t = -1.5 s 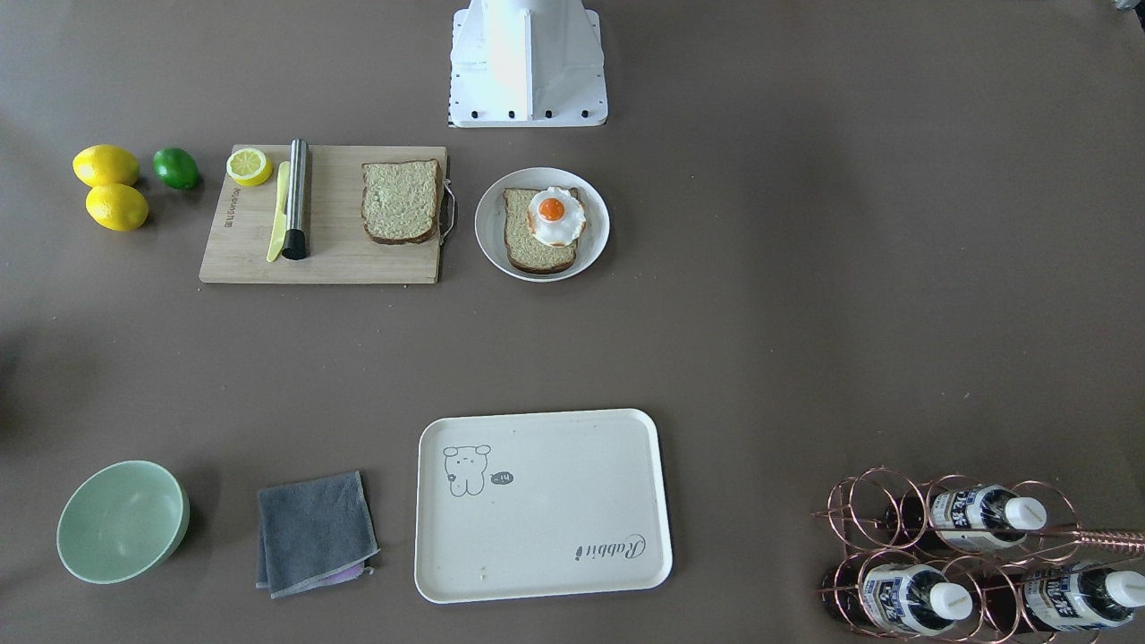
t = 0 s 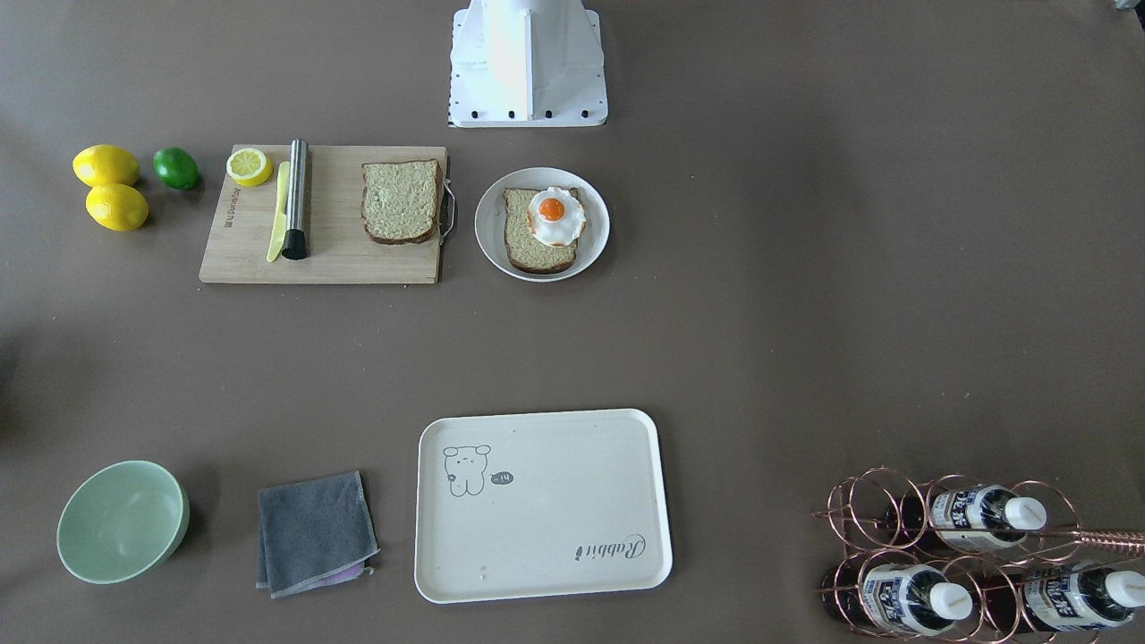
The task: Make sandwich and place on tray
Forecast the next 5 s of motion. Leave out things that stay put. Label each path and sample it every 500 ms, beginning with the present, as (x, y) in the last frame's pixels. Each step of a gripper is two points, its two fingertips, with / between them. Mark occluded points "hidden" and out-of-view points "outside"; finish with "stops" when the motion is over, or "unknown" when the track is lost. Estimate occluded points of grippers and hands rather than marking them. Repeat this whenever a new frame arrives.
robot's left gripper: outside outside outside outside outside outside outside outside outside (1127, 258)/(1064, 237) (992, 282)/(936, 264)

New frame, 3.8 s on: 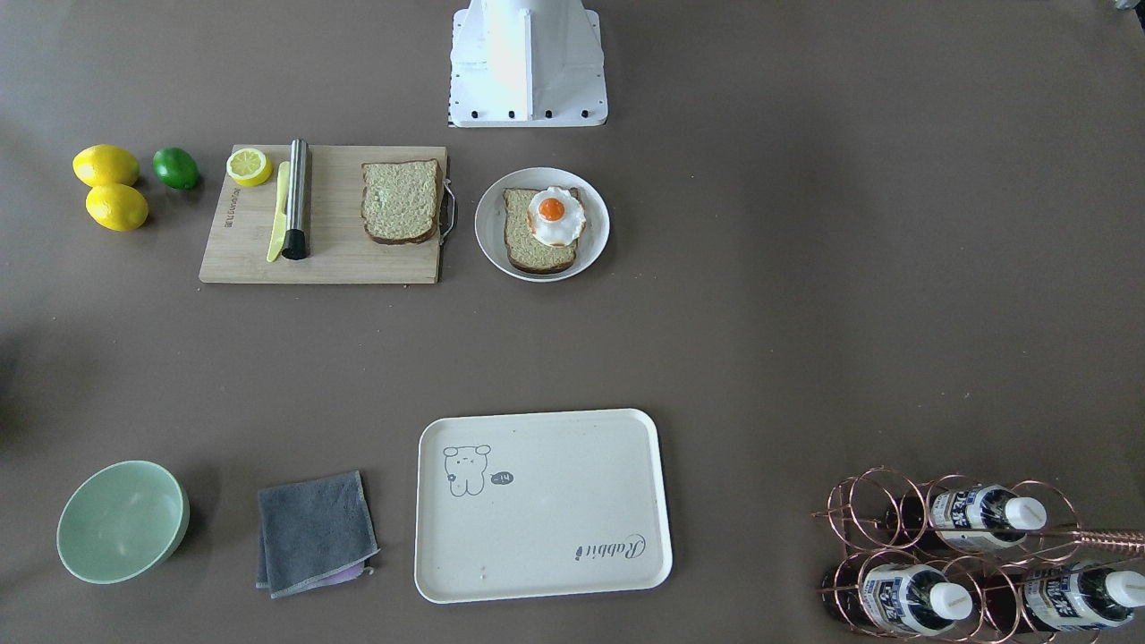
robot's left gripper: outside outside/(1114, 227) (1039, 274)/(981, 254) (936, 290)/(881, 274) (863, 292)/(809, 280) (829, 285)/(775, 274) stops
robot's right gripper: outside outside outside outside (148, 298)/(90, 316) (259, 238)/(205, 258) (344, 198)/(292, 217) (374, 188)/(323, 206) (386, 189)/(339, 204) (399, 199)/(358, 210) (390, 206)/(365, 212)

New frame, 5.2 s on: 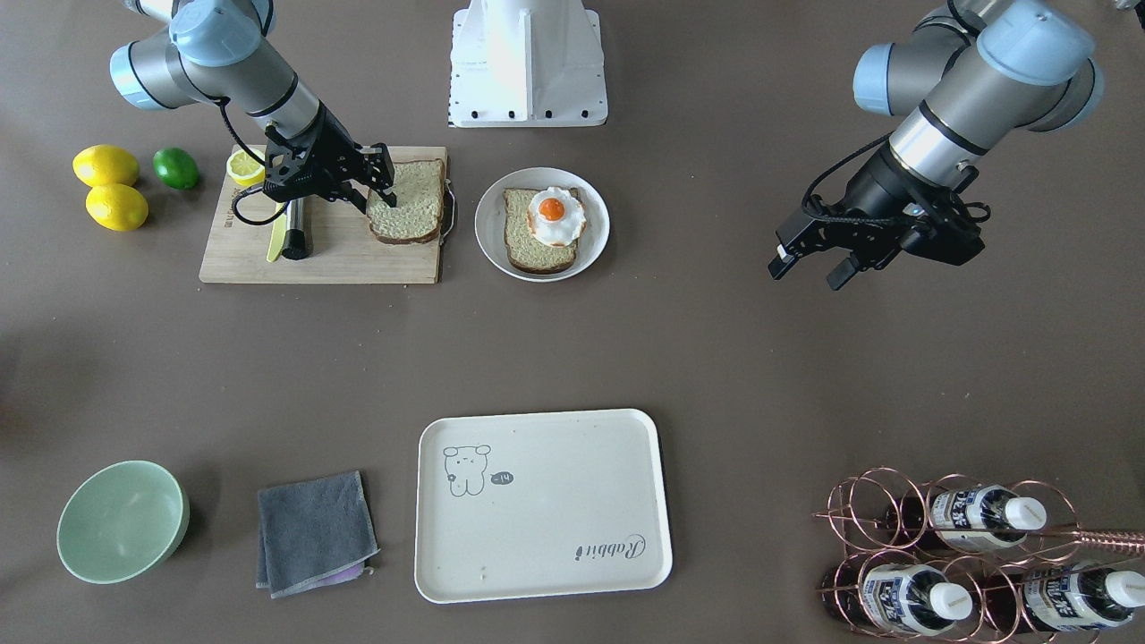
plain bread slice: (404, 200) (410, 198) (436, 201) (483, 208) (530, 216) (544, 223) stops
robot's left gripper: (828, 286)/(774, 275) (828, 287)/(775, 276) (829, 289)/(776, 278) (832, 294)/(779, 285) (834, 295)/(782, 287) (835, 298)/(782, 290) (835, 300)/(782, 292) (802, 299)/(748, 288) (723, 279)/(670, 266) (654, 249)/(609, 237) (613, 230)/(591, 224)
robot's right gripper: (387, 207)/(364, 212) (382, 206)/(377, 207) (404, 184)/(399, 186) (471, 182)/(468, 184) (512, 209)/(508, 210) (517, 226)/(513, 227) (529, 218)/(504, 226) (526, 212)/(474, 227) (470, 225)/(415, 236) (411, 233)/(356, 242) (387, 234)/(333, 242)

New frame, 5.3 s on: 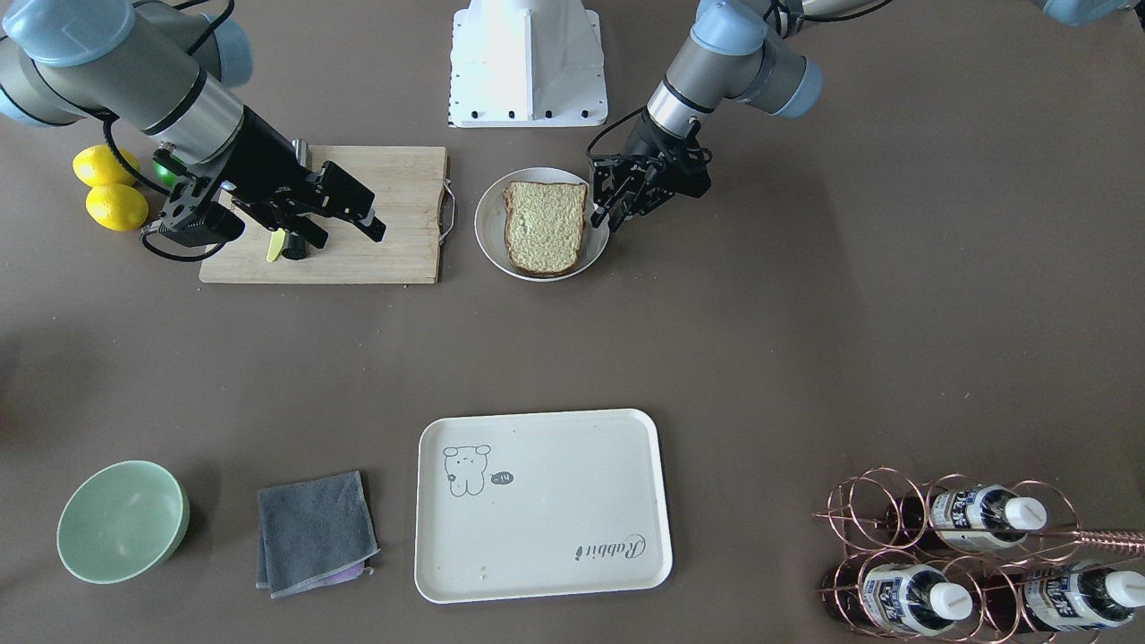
plain bread slice: (546, 227) (546, 227) (544, 231) (542, 234) (547, 241) (544, 265) (541, 319) (546, 380) (550, 440) (553, 477) (552, 486)
round white plate: (542, 224) (542, 224) (541, 226) (540, 229) (545, 235) (542, 259) (539, 313) (542, 373) (546, 432) (547, 468) (546, 477)
bread slice with egg topping: (540, 231) (540, 231) (539, 234) (539, 238) (542, 244) (539, 267) (536, 321) (541, 380) (546, 439) (549, 475) (548, 483)
robot's left gripper: (610, 229)/(594, 225) (614, 231)/(597, 227) (613, 235)/(599, 232) (606, 235)/(605, 235) (606, 232)/(605, 231) (615, 256)/(614, 256) (616, 303)/(615, 303) (627, 366)/(625, 366) (626, 415)/(624, 415) (623, 447)/(622, 447) (623, 453)/(621, 453)
robot's right gripper: (382, 236)/(328, 244) (380, 240)/(326, 247) (379, 242)/(325, 249) (379, 242)/(325, 250) (380, 242)/(326, 249) (384, 230)/(330, 241) (385, 223)/(332, 239) (382, 231)/(328, 250) (381, 242)/(325, 260) (378, 255)/(322, 272) (377, 257)/(321, 274)

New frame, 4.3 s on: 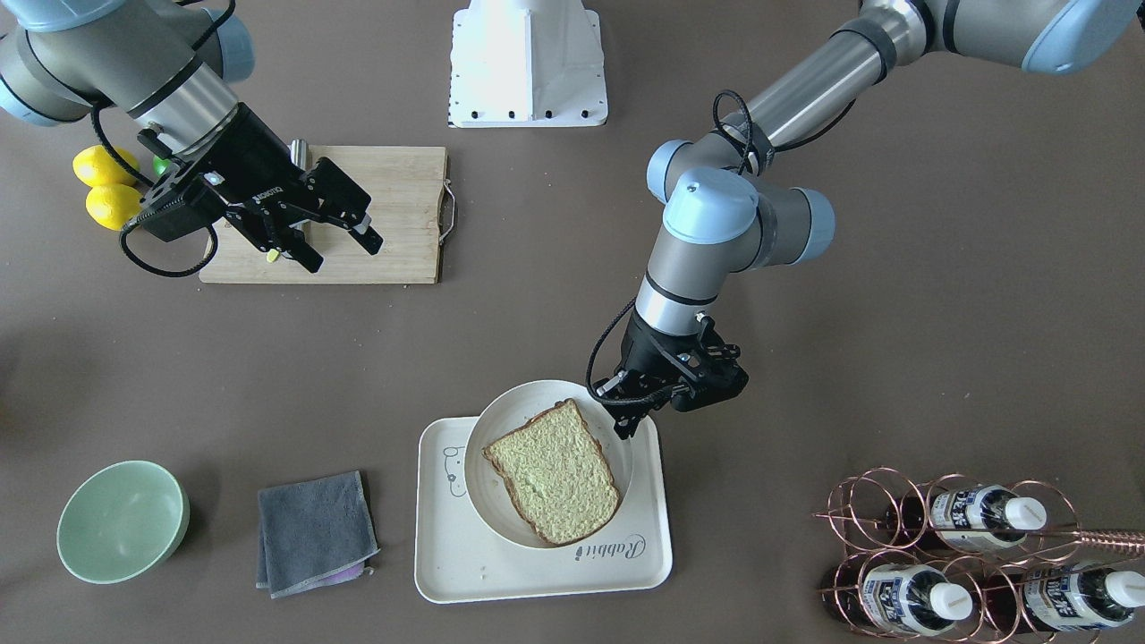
plain bread slice: (553, 472) (552, 481) (552, 491) stops
round white plate: (547, 463) (547, 472) (546, 482) stops
bread slice with egg topping: (549, 471) (549, 479) (548, 487) stops
robot's left gripper: (625, 432)/(623, 432) (622, 452)/(621, 452) (621, 452)/(619, 453) (639, 446)/(599, 457) (659, 442)/(615, 453) (734, 395)/(674, 407) (788, 335)/(727, 345) (900, 283)/(832, 294) (1111, 245)/(1037, 250) outside outside
robot's right gripper: (378, 250)/(323, 268) (378, 256)/(322, 273) (377, 257)/(321, 274) (377, 257)/(321, 274) (377, 257)/(322, 274) (359, 268)/(300, 284) (291, 287)/(227, 300) (129, 295)/(54, 299) outside outside outside

